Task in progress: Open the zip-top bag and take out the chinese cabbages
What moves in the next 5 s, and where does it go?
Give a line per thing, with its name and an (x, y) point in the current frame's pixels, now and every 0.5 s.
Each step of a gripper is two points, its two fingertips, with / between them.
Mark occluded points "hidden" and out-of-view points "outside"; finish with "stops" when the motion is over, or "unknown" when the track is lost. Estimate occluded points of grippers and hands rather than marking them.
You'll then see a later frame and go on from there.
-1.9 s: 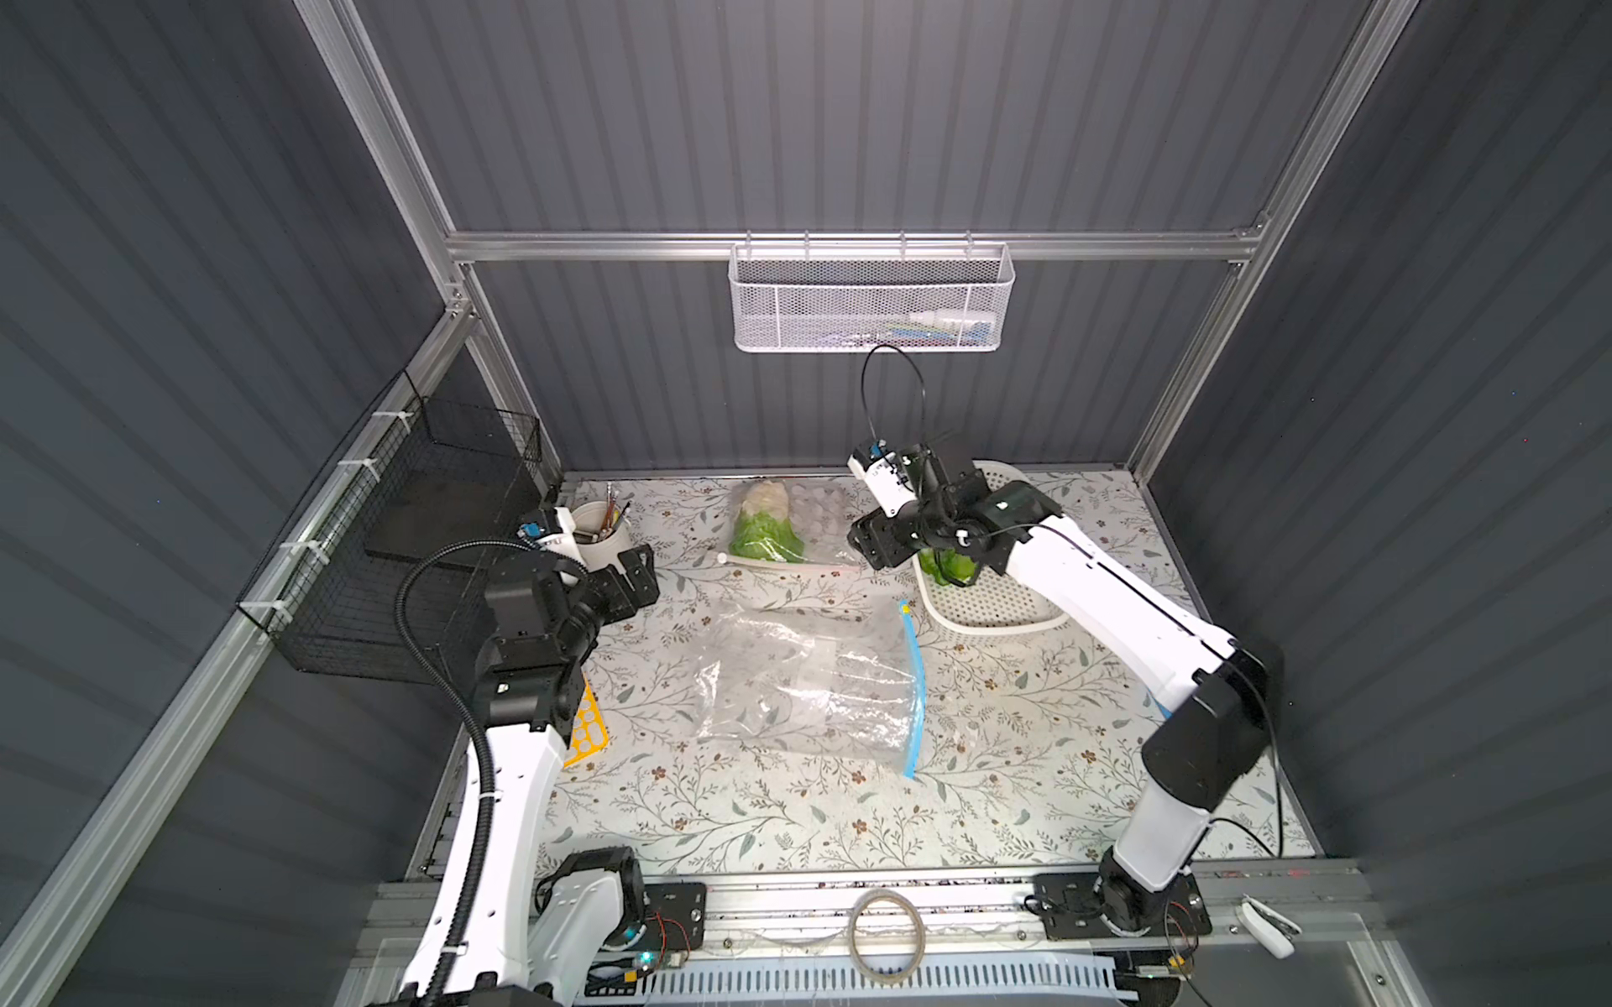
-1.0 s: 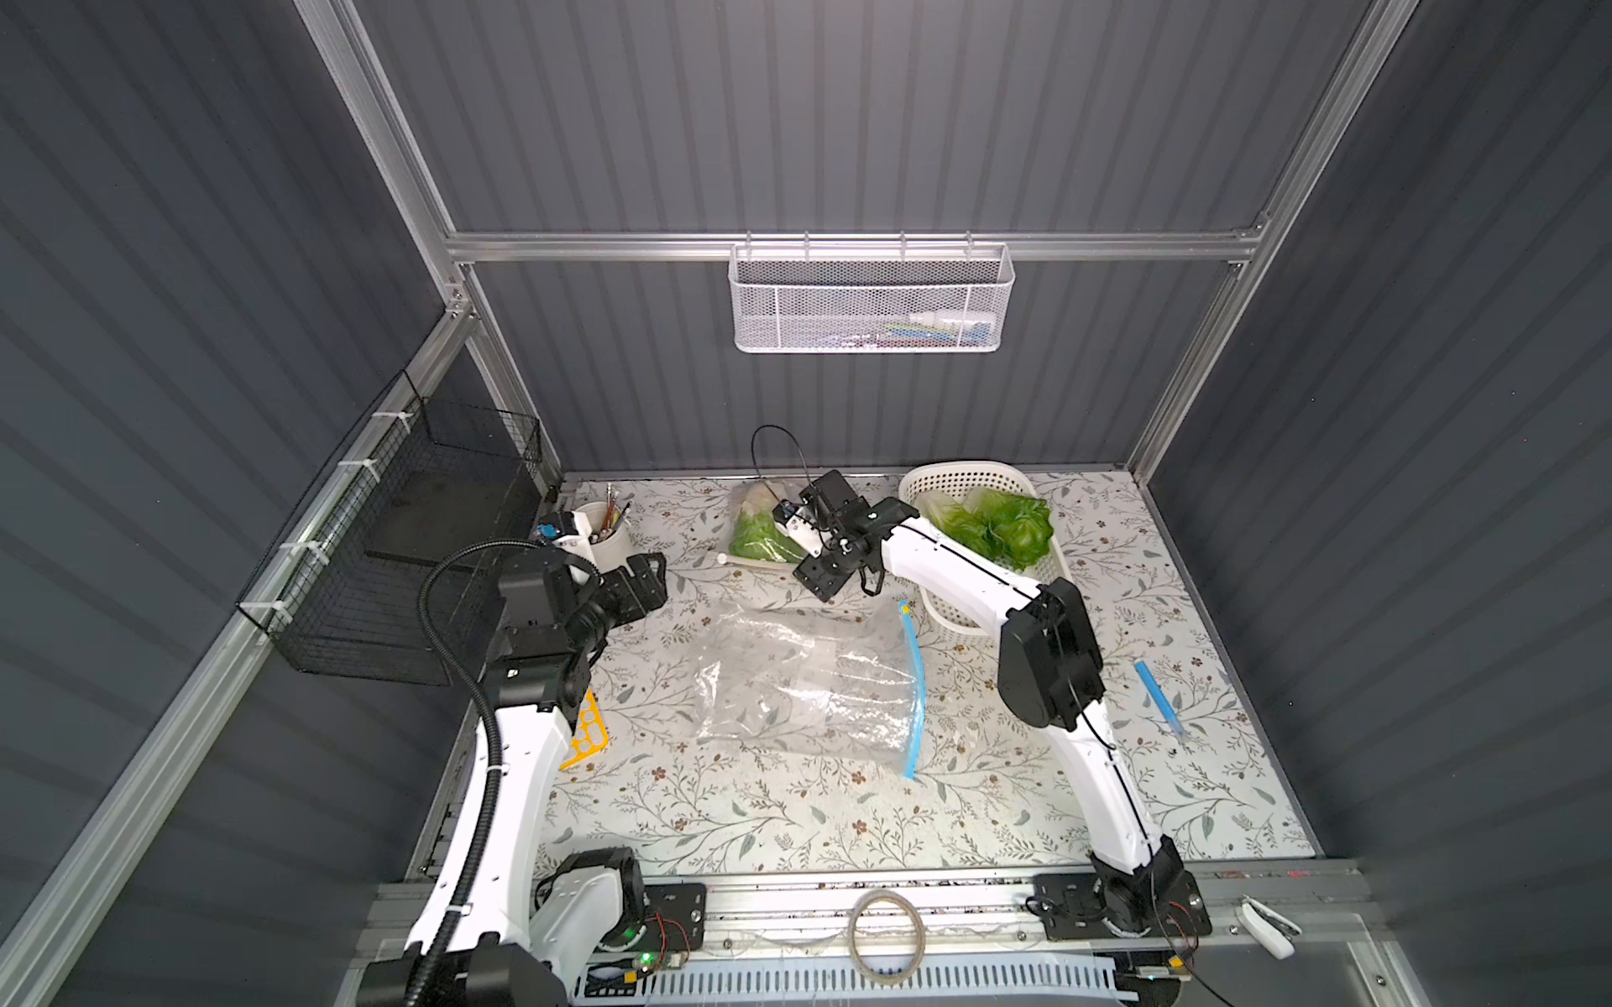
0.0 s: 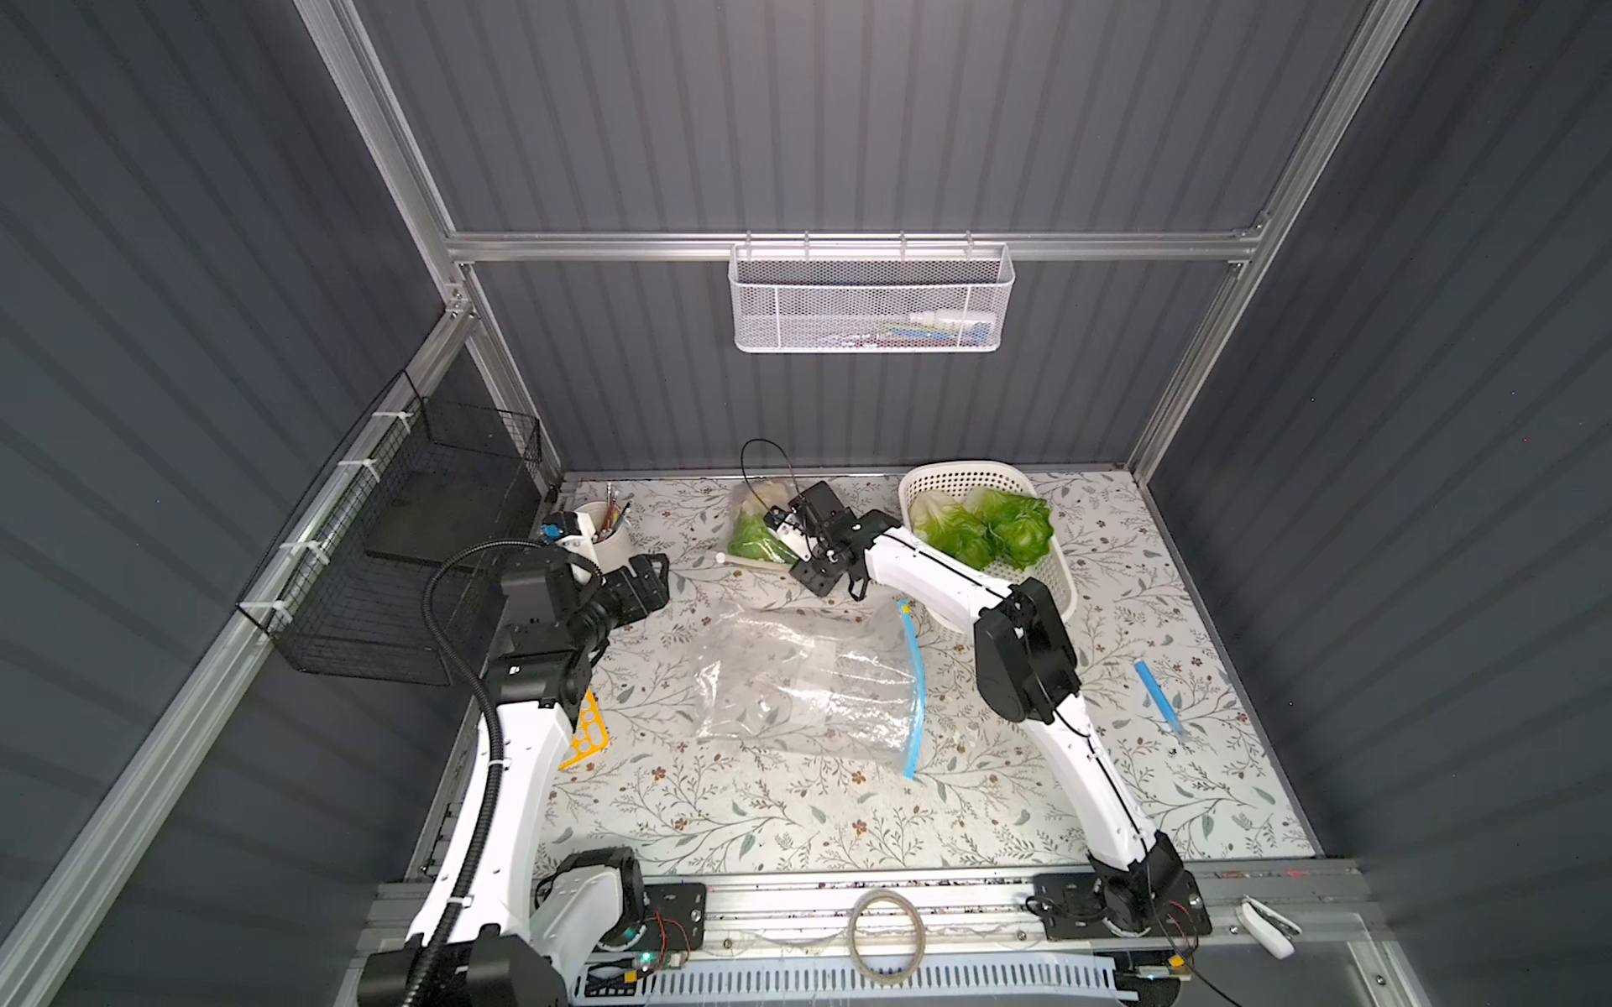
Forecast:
clear zip bag with pink seal: (786, 521) (778, 521) (783, 516) (784, 515) (769, 517) (783, 589) (791, 628) (800, 667) (804, 682) stops
chinese cabbage: (766, 524) (761, 521) (768, 516) (780, 523) (769, 524) (785, 594) (793, 630) (800, 665) (804, 680) stops
robot's left gripper: (613, 578)/(663, 559) (613, 578)/(663, 559) (617, 579)/(663, 561) (620, 579)/(661, 562) (621, 579)/(661, 562) (621, 581)/(661, 562) (624, 582)/(662, 564) (647, 575)/(678, 563) (695, 598)/(718, 599) (717, 614)/(738, 620) (729, 629)/(748, 633)
robot's right gripper: (802, 575)/(820, 551) (809, 567)/(810, 565) (809, 522)/(810, 521) (810, 478)/(811, 477) (807, 467)/(807, 466) (823, 552)/(823, 551) (822, 639)/(823, 639) (850, 643)/(850, 643) (856, 650)/(857, 649) stops

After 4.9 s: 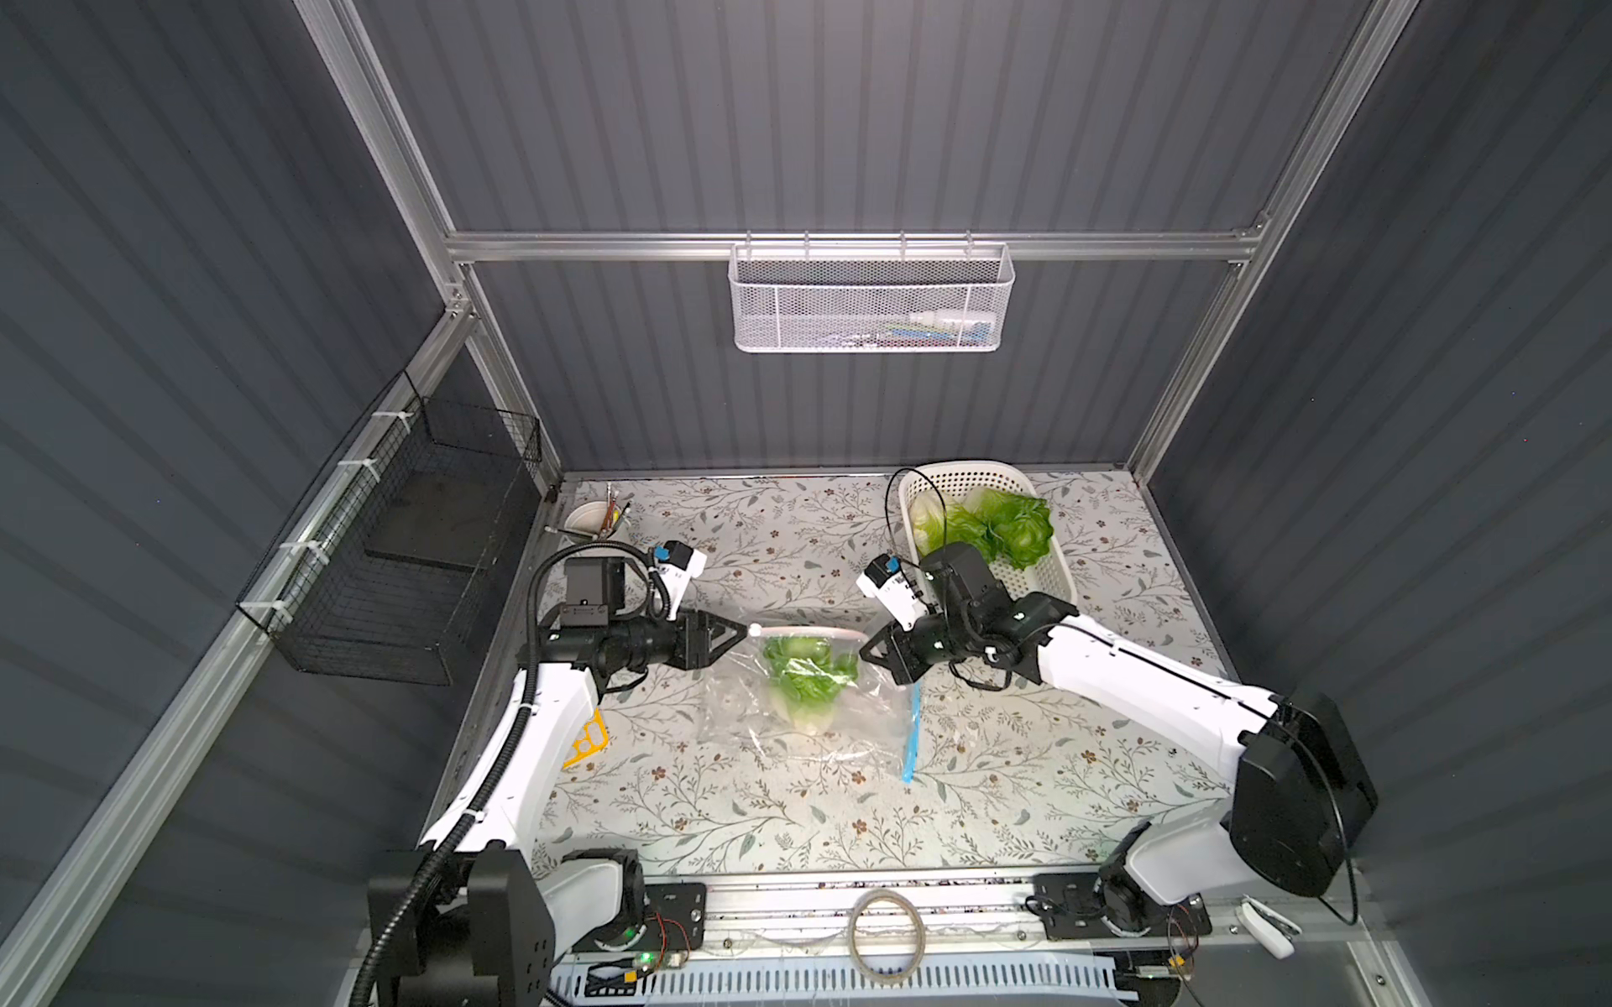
robot's left gripper: (726, 628)/(746, 632) (741, 633)/(755, 636) (746, 631)/(750, 632) (754, 628)/(755, 629) stops
robot's right gripper: (861, 652)/(861, 652) (861, 652)/(861, 651) (862, 650)/(863, 650) (857, 653)/(884, 633) (822, 592)/(840, 571) (787, 621)/(795, 604) (775, 619)/(779, 605) (769, 624)/(771, 614) stops

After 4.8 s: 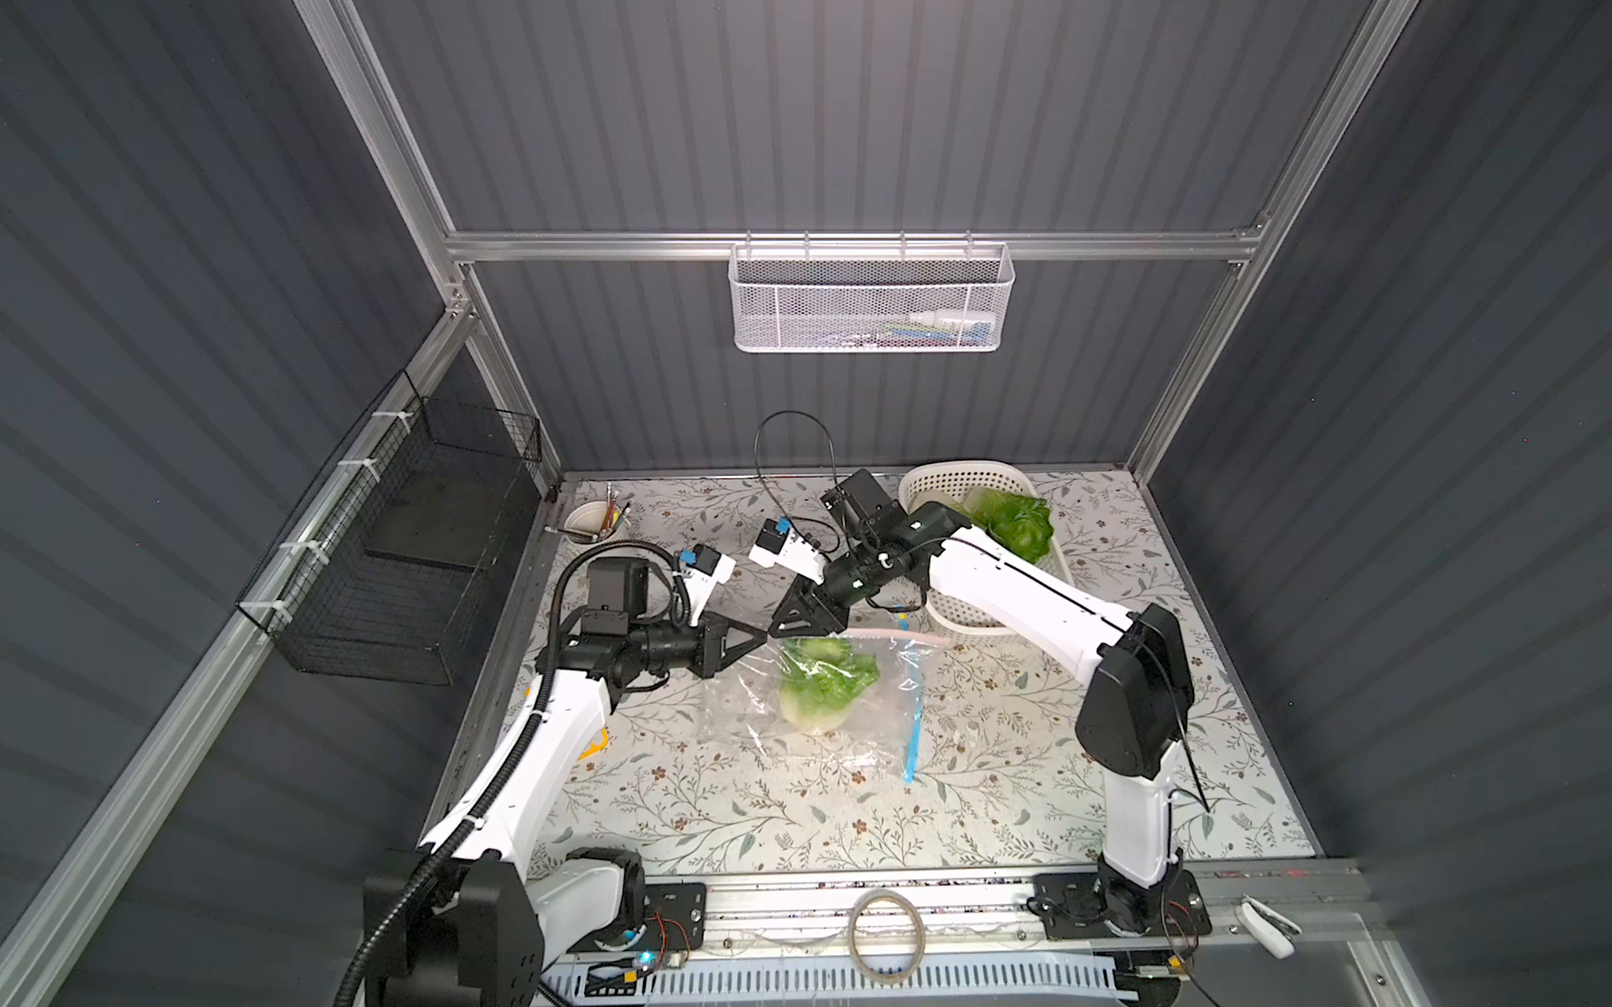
clear zip bag with pink seal: (836, 685) (827, 679) (818, 674) (807, 668) (789, 661) (781, 656) (786, 652) (797, 654) (809, 656) stops
chinese cabbage: (821, 685) (814, 678) (807, 672) (797, 666) (778, 658) (766, 652) (772, 653) (788, 658) (804, 663) stops
robot's left gripper: (764, 637)/(764, 637) (762, 634)/(763, 634) (752, 628)/(753, 628) (732, 618)/(733, 618) (705, 611)/(706, 611) (694, 607)/(695, 607) (709, 609)/(710, 609) (734, 615)/(734, 616) (738, 616)/(739, 617) (741, 616)/(742, 616) (755, 617)/(756, 617)
robot's right gripper: (770, 634)/(774, 621) (770, 630)/(771, 628) (787, 626)/(787, 623) (823, 621)/(824, 618) (863, 613)/(864, 610) (878, 608)/(880, 606) (872, 613)/(873, 611) (850, 634)/(856, 627) (852, 612)/(868, 596) (839, 628)/(846, 620) (823, 650)/(837, 640)

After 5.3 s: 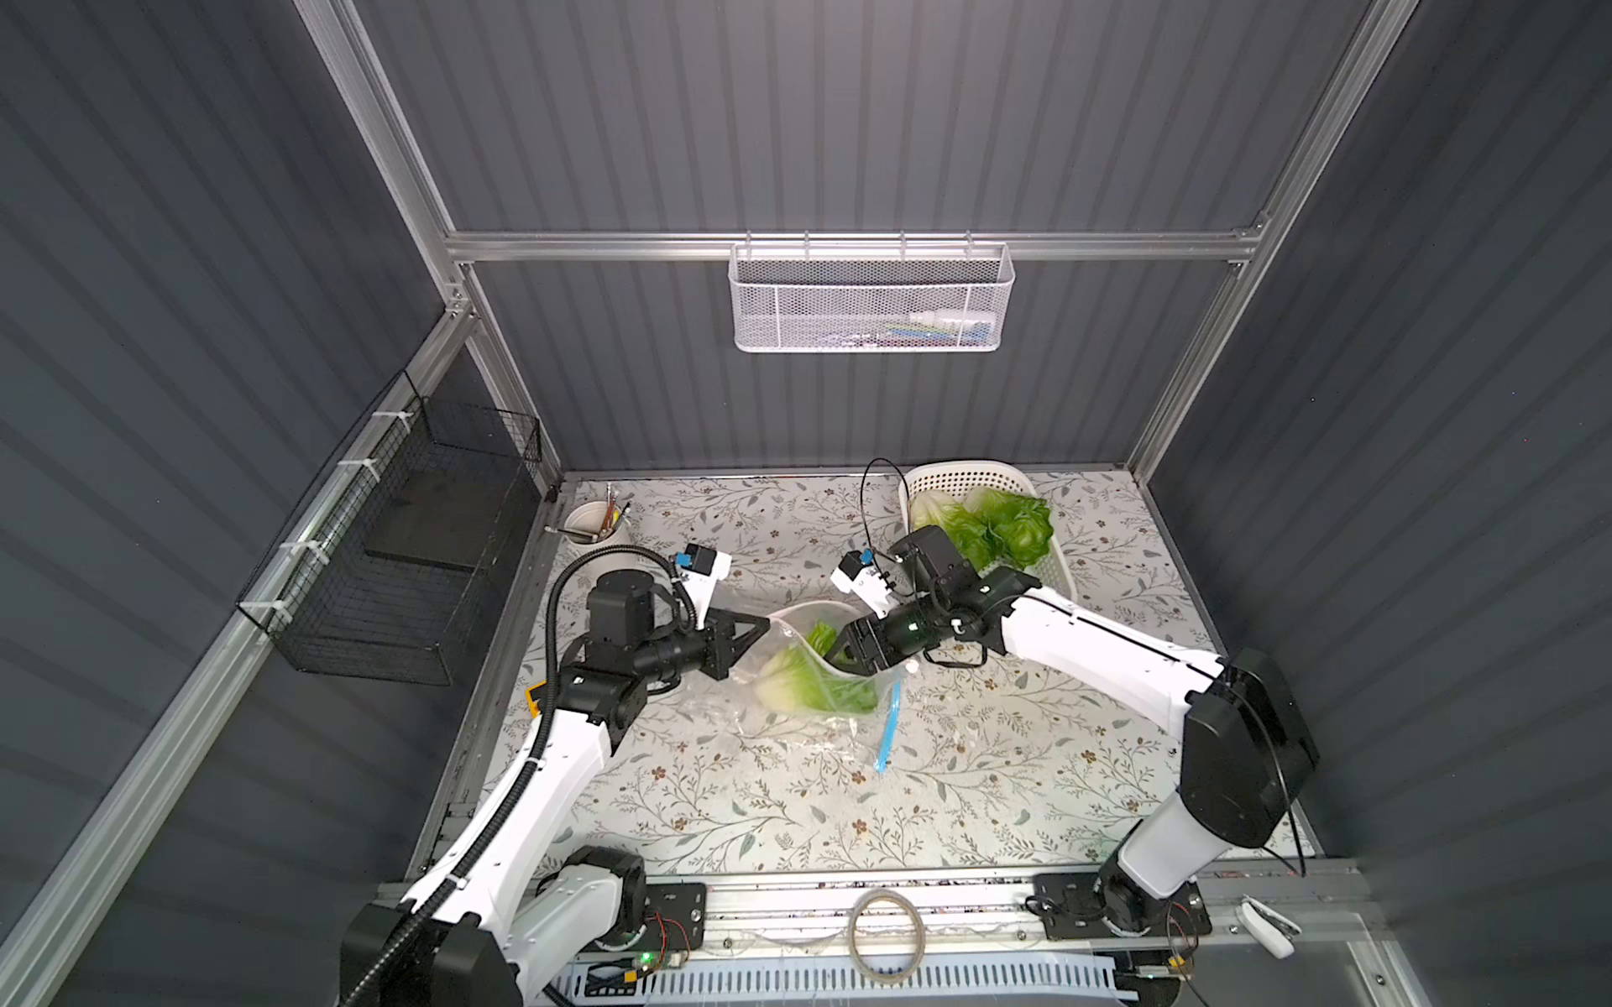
clear zip bag with pink seal: (819, 662) (816, 670) (819, 670) (824, 665) (824, 637) (811, 665) (826, 703) (829, 710) (834, 710) (834, 705) (826, 677)
chinese cabbage: (814, 672) (809, 677) (809, 677) (819, 667) (829, 634) (816, 665) (837, 703) (840, 708) (846, 710) (854, 707) (871, 685)
clear zip bag with blue seal: (796, 680) (796, 680) (796, 680) (796, 680) (809, 657) (809, 639) stops
robot's left gripper: (768, 624)/(769, 624) (792, 638)/(792, 639) (774, 630)/(806, 644) (758, 602)/(804, 625) (737, 560)/(788, 577) (716, 579)/(769, 570) (760, 647)/(803, 635) (779, 674)/(817, 669) (811, 681)/(812, 681) (809, 674)/(810, 674) (777, 640)/(778, 640)
robot's right gripper: (823, 663)/(843, 653) (819, 668)/(836, 663) (827, 667)/(829, 667) (840, 661)/(841, 660) (851, 640)/(851, 639) (842, 670)/(842, 668) (854, 712)/(855, 711) (862, 722)/(864, 719) (861, 735)/(884, 709) (874, 714)/(876, 712) (896, 703)/(898, 702)

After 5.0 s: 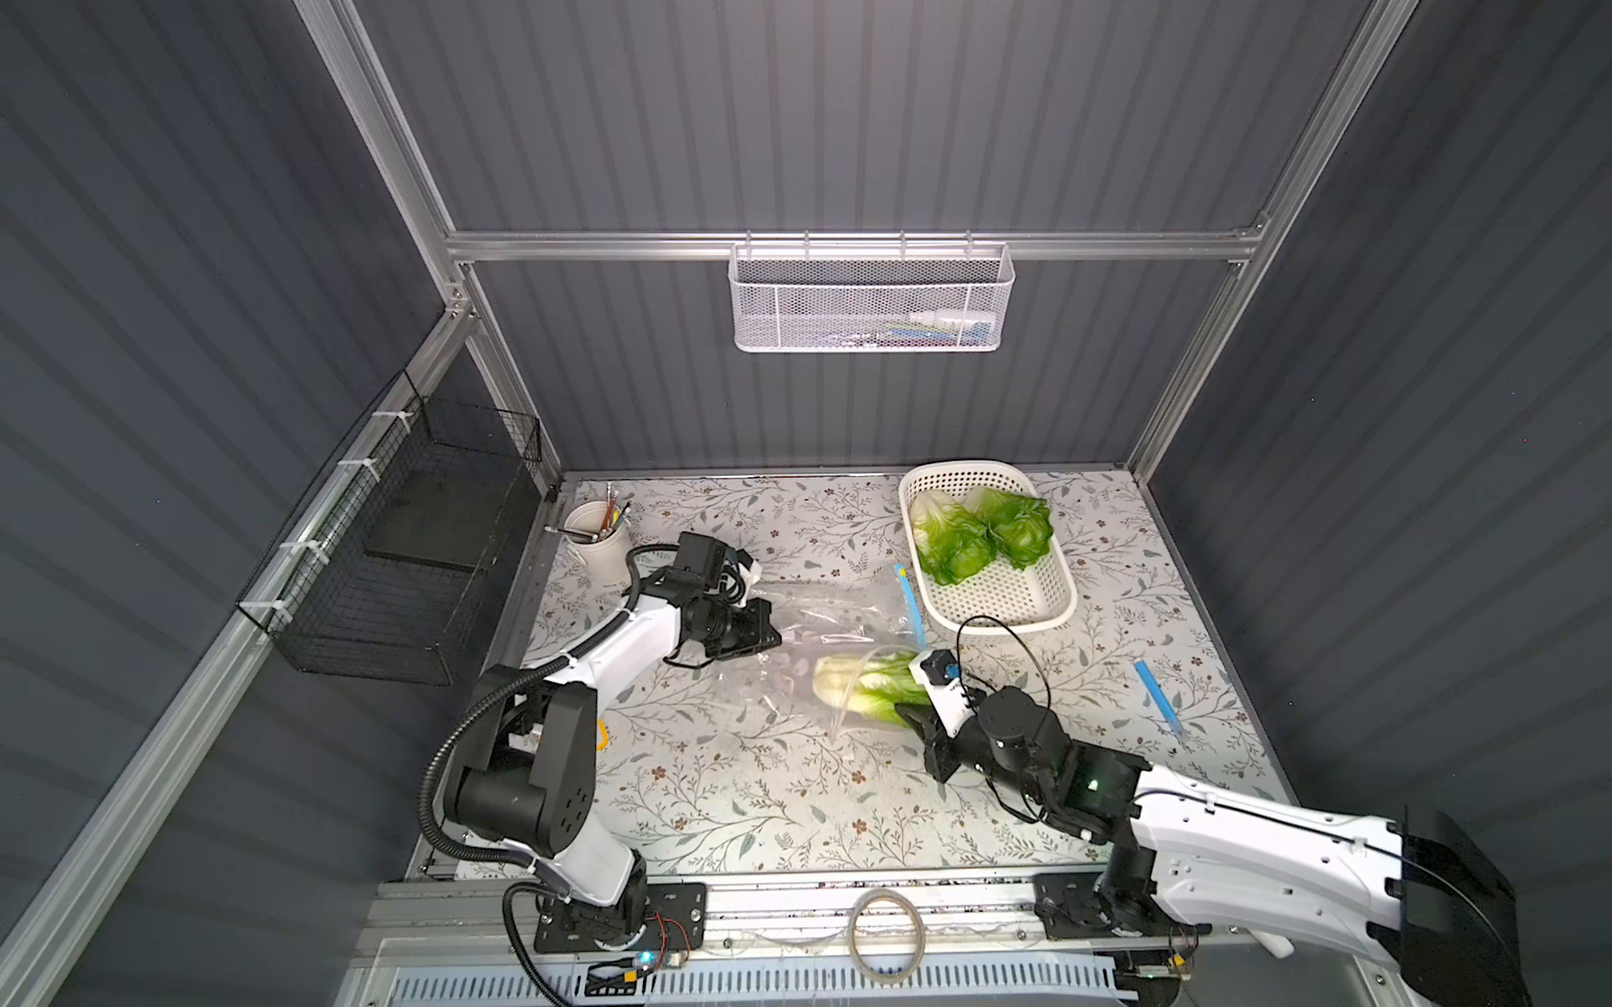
clear zip bag with pink seal: (826, 677) (816, 657) (809, 650) stops
chinese cabbage: (871, 685) (889, 672) (932, 663) (953, 658) (957, 645) (972, 594) (985, 566) (993, 550) (997, 543) (998, 544) (991, 556)
robot's left gripper: (777, 640)/(778, 640) (758, 625)/(759, 625) (740, 606)/(741, 606) (724, 601)/(725, 601) (718, 604)/(728, 601) (696, 614)/(753, 598) (683, 600)/(743, 590) (671, 596)/(733, 588) stops
robot's right gripper: (896, 703)/(898, 702) (917, 690)/(919, 689) (954, 688)/(956, 687) (968, 685)/(970, 684) (969, 677)/(971, 676) (988, 623)/(991, 622) (994, 580)/(996, 579) (1003, 559)/(1005, 559) (1007, 545)/(1009, 545) (1011, 544)/(1013, 544) (1005, 557)/(1006, 557)

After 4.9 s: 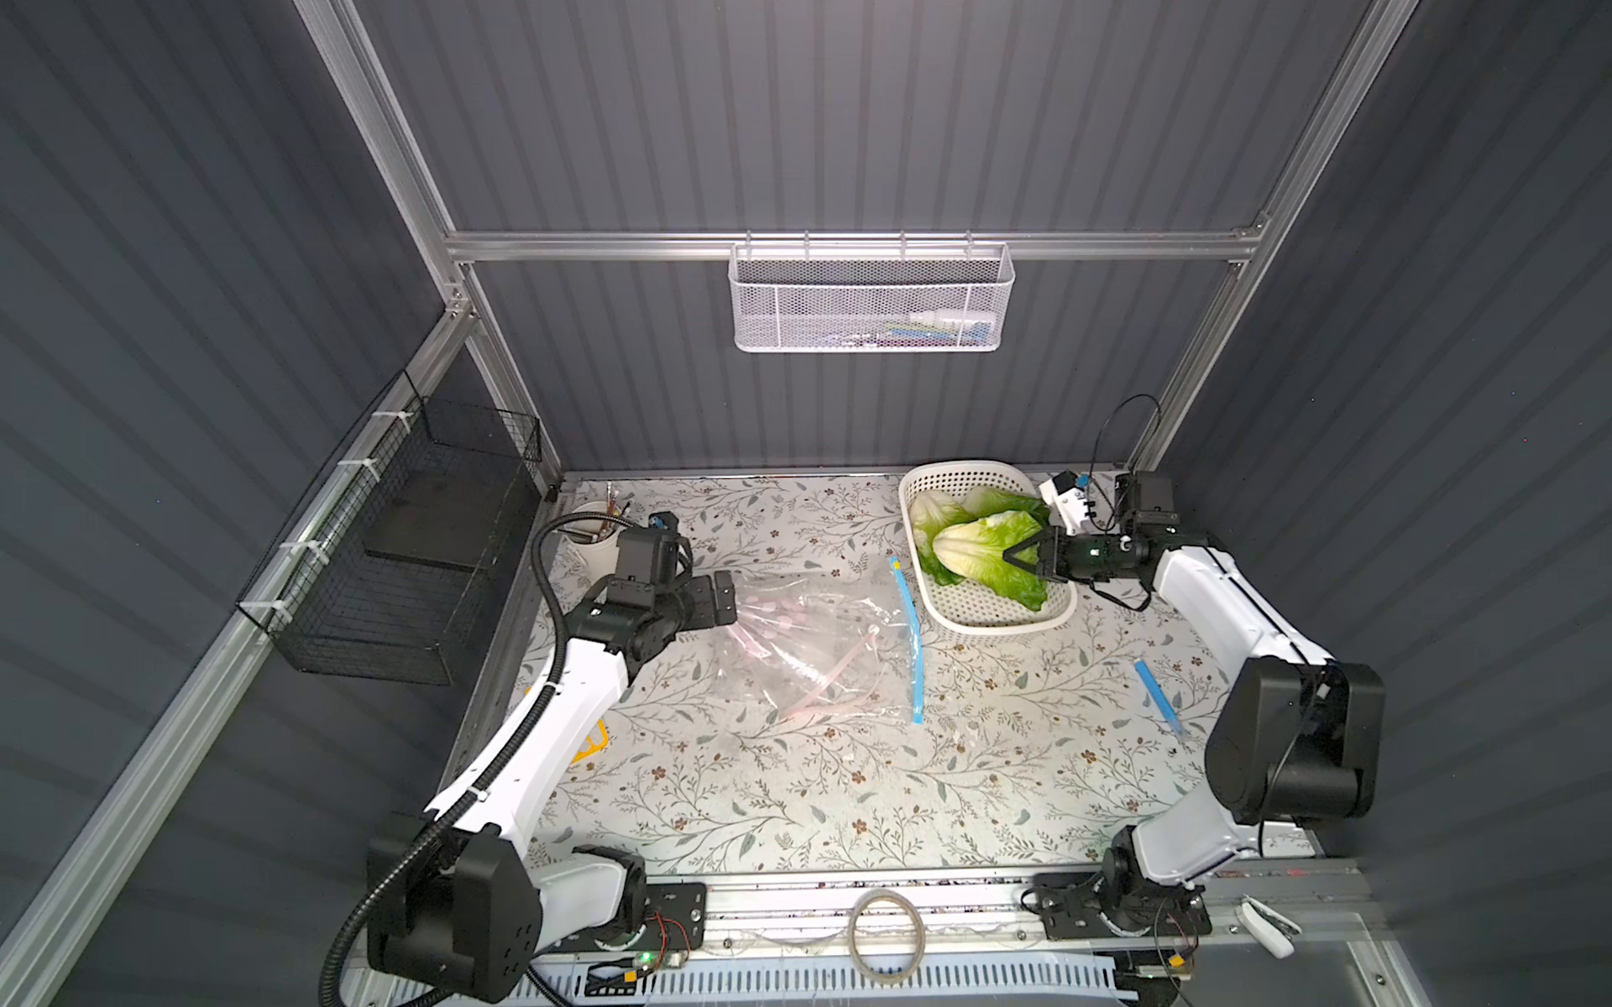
chinese cabbage: (992, 554) (985, 566) (983, 582) stops
robot's left gripper: (668, 598)/(732, 590) (669, 598)/(732, 591) (669, 598)/(732, 591) (669, 598)/(732, 591) (669, 598)/(732, 591) (669, 598)/(732, 591) (667, 595)/(731, 588) (652, 582)/(719, 578) (608, 554)/(680, 542) (623, 604)/(688, 601) (621, 610)/(683, 605)
robot's right gripper: (1007, 554)/(1008, 554) (1001, 565)/(1002, 566) (999, 582)/(1004, 584) (1003, 581)/(1016, 586) (1016, 577)/(1037, 584) (1025, 567)/(1061, 575) (1046, 562)/(1099, 572) (1075, 554)/(1146, 562) (1034, 590)/(1102, 585) (1039, 594)/(1104, 592) (1049, 596)/(1109, 599)

